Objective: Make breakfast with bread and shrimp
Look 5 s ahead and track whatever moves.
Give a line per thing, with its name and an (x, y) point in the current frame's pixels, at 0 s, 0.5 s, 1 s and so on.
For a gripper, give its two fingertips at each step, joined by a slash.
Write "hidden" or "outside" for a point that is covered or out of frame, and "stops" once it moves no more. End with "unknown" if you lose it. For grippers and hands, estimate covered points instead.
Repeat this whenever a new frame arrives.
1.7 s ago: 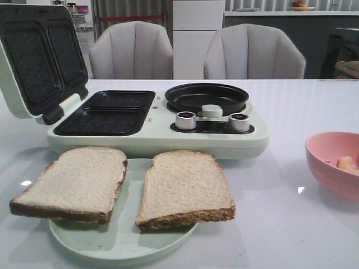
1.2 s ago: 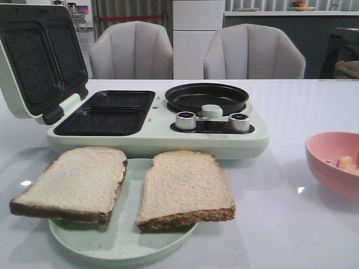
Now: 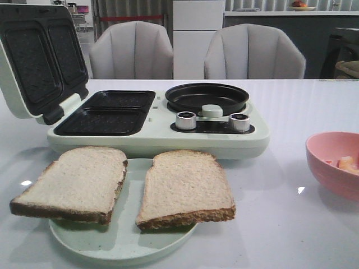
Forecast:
bread slice: (73, 184) (73, 184) (73, 184) (73, 184) (73, 184) (73, 184) (73, 184) (70, 150) (66, 95) (94, 37) (115, 46)
robot's left gripper: outside outside outside outside outside (27, 157)/(22, 216) (43, 163)/(38, 216) (39, 175)/(37, 195) outside outside/(41, 16) (74, 17)/(78, 29)

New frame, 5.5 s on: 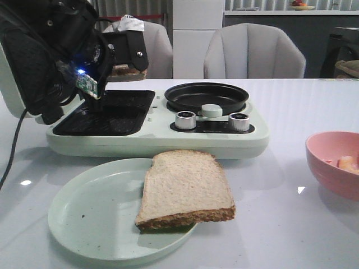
bread slice: (120, 73) (122, 85) (122, 91) stops
robot's left gripper: (94, 51)/(97, 60) (101, 67)/(105, 80) (96, 58)/(103, 81) (82, 44)/(91, 71) (30, 19)/(61, 46) outside outside outside outside outside outside
robot's right gripper: outside outside outside outside outside outside outside outside (239, 171)/(279, 195) (200, 181)/(233, 202) (198, 191)/(214, 201)

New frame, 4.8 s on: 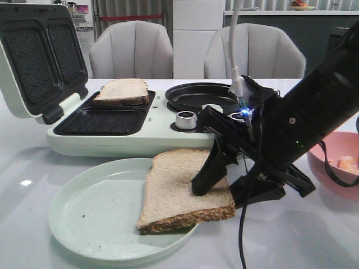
bread slice: (186, 191) (186, 188) (179, 117) (118, 74) (99, 97) (102, 107) (104, 111) stops
robot's right gripper: (197, 190)/(221, 205) (198, 182)/(213, 192) (189, 99)/(204, 111) (118, 53)/(132, 65) (101, 80)/(115, 92) (98, 85)/(125, 108) (145, 41)/(179, 51) outside/(279, 1) (328, 31)/outside (346, 45)/outside (346, 45)/outside

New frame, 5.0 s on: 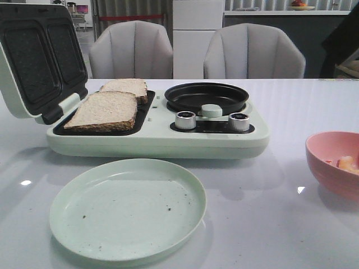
mint green sandwich maker lid: (39, 62) (40, 62) (50, 60) (103, 91) (104, 96) (105, 100) stops
robot's left gripper: outside outside (13, 17)/(17, 12) (56, 14)/(61, 9) outside outside outside outside stops
robot's right gripper: (346, 45)/outside (346, 45)/outside (346, 45)/outside (346, 45)/outside (346, 45)/outside (346, 45)/outside outside outside outside outside outside

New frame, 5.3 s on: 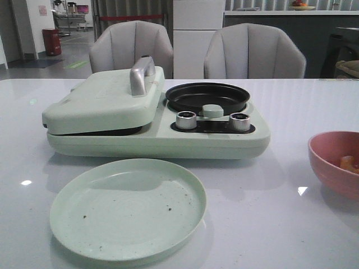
pink bowl: (350, 164) (330, 106) (256, 8) (243, 5) (230, 2) (224, 2) (223, 4) (244, 3) (315, 44) (357, 104) (353, 148)
shrimp: (349, 164) (337, 105) (253, 7) (236, 41) (219, 76) (212, 95) (211, 102) stops
shrimp: (340, 167) (320, 109) (242, 10) (226, 43) (210, 77) (198, 95) (189, 102) stops

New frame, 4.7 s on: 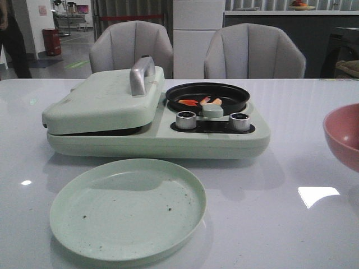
pink bowl: (357, 137) (350, 154) (352, 157) stops

